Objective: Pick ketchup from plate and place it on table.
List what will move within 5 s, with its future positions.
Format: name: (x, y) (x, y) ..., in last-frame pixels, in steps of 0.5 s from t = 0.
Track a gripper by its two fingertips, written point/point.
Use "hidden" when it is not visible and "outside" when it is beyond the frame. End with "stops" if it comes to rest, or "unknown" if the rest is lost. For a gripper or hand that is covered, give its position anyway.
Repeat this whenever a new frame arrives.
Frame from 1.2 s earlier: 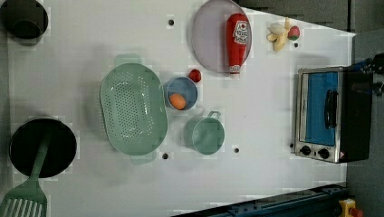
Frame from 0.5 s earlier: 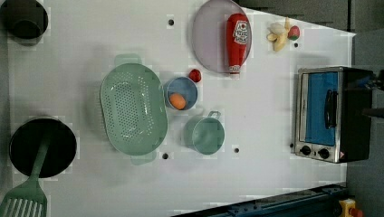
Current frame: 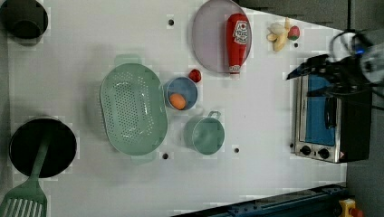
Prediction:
red ketchup bottle: (237, 44) (237, 44) (237, 44) (237, 44) (237, 44) (237, 43) (245, 46) (289, 51) (336, 69) (309, 102) (285, 114)
black robot gripper: (287, 79)/(307, 94) (257, 79)/(277, 88) (242, 60)/(261, 68) (230, 48)/(249, 55) (223, 45)/(243, 50) (224, 43)/(241, 47) (232, 46)/(250, 50) (274, 49)/(294, 52) (319, 64)/(340, 68) (294, 96)/(314, 100) (286, 100)/(305, 107)

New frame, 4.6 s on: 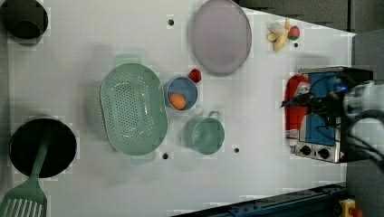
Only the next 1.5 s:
red ketchup bottle: (296, 111) (281, 115) (266, 120) (251, 124)
black robot gripper: (282, 104)/(301, 108) (287, 99)/(306, 106) (292, 93)/(311, 105) (297, 87)/(315, 103)

